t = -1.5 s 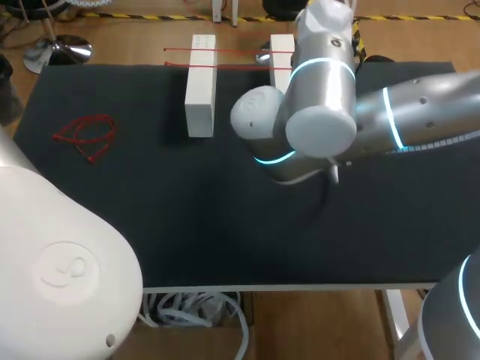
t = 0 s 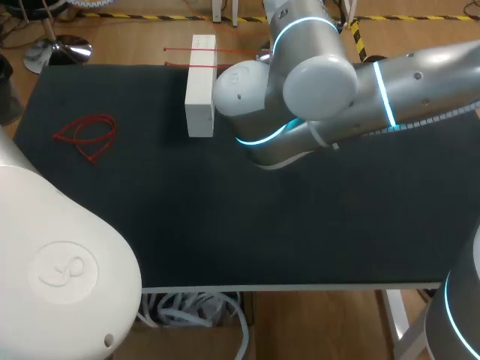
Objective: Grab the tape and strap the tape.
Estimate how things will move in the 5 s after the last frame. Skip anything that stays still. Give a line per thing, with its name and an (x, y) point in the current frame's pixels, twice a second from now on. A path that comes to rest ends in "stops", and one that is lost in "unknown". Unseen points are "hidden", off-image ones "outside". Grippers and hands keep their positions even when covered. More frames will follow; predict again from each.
thin red cord: (223, 18) (216, 17) (210, 18) hidden hidden hidden hidden hidden hidden hidden hidden

